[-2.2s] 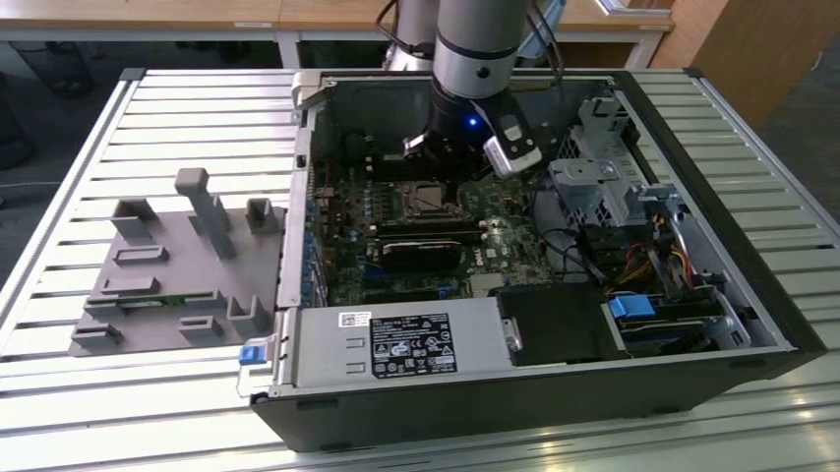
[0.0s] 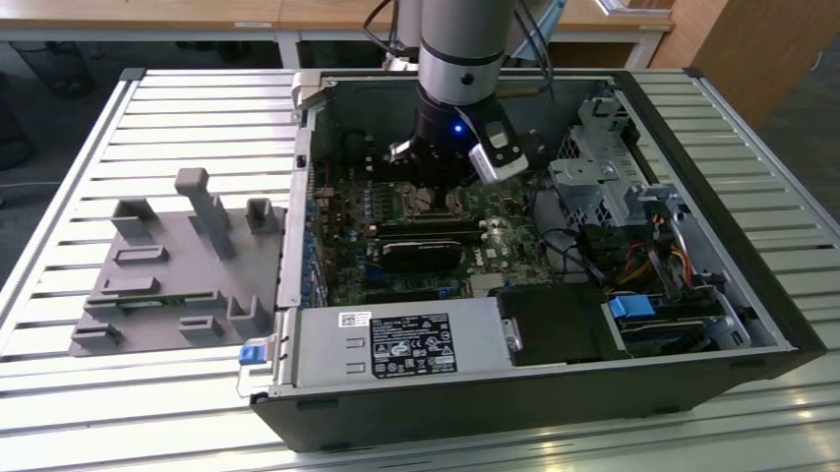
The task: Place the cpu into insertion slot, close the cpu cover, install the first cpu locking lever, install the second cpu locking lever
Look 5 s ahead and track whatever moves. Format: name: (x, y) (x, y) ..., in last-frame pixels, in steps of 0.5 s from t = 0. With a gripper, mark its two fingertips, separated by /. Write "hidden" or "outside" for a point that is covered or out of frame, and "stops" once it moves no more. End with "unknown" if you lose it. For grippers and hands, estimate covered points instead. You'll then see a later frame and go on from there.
gripper: (438, 212)/(438, 212) (430, 213)/(430, 213) (428, 215)/(427, 215) (427, 215)/(426, 215) (424, 218)/(424, 218) (420, 219)/(419, 219) (419, 221)/(418, 221) (419, 222)/(418, 222) (418, 223)/(417, 223) (413, 224)/(413, 224) (409, 226)/(409, 226)

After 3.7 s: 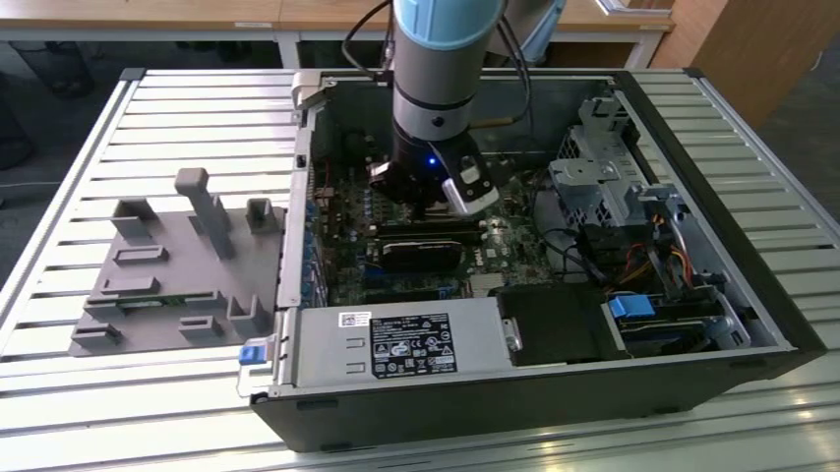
gripper: (419, 222)/(418, 222) (416, 224)/(416, 224) (411, 224)/(411, 224) (409, 226)/(408, 226) (407, 227)/(407, 227) stops

